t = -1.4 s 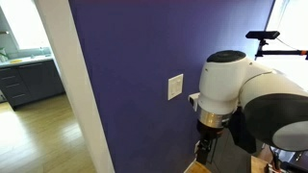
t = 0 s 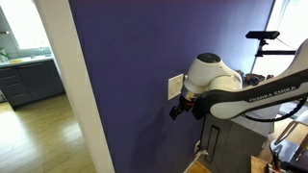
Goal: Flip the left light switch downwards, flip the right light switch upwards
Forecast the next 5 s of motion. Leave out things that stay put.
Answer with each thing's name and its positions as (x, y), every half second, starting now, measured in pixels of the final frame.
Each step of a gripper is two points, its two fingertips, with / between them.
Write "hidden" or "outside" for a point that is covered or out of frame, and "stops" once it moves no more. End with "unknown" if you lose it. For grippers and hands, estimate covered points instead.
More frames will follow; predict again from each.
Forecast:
gripper: (185, 111)/(173, 119) (187, 103)/(175, 110) (186, 99)/(178, 104) (183, 96)/(182, 97) (181, 93)/(181, 93) (179, 93)/(179, 93) (178, 94)/(178, 94) (175, 94)/(175, 94) (174, 94)/(174, 95) (175, 96)/(175, 96) (185, 95)/(184, 96)

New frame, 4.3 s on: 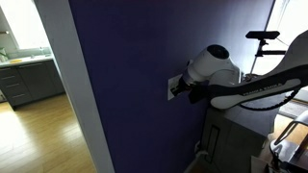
gripper: (174, 95)/(174, 95) (182, 97)/(182, 97) (187, 90)/(187, 91) (187, 86)/(187, 86) (184, 85)/(184, 85) (182, 85)/(182, 85) (180, 84)/(180, 84) (179, 84)/(179, 84) (179, 84)/(178, 84) (179, 84)/(178, 84) (184, 86)/(179, 89)

